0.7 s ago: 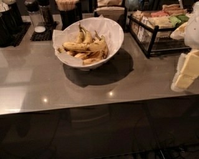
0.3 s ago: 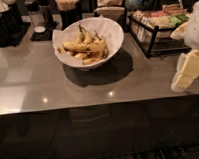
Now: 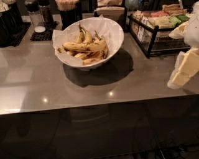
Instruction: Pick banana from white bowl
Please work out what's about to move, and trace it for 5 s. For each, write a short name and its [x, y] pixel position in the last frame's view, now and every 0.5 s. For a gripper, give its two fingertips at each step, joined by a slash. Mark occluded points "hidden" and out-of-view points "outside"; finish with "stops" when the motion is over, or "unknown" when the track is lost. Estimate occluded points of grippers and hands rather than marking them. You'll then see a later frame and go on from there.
robot gripper: [172, 86]/[170, 36] [152, 69]/[149, 24] [140, 59]/[136, 18] [131, 55]/[126, 16] [123, 53]/[119, 15] [116, 51]/[111, 14] [111, 52]/[105, 16] [103, 52]/[98, 21] [100, 50]/[96, 26] [97, 53]/[90, 25] [92, 55]/[84, 30]

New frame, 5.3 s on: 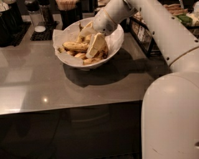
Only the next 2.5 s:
spotted yellow banana: [85, 47] [85, 47] [85, 47] [83, 47] [86, 43] [88, 39]
robot gripper: [89, 57]/[81, 34] [87, 56]/[83, 41] [87, 55]/[85, 43] [86, 54]/[84, 43] [88, 50]/[86, 39] [91, 47]/[89, 35]

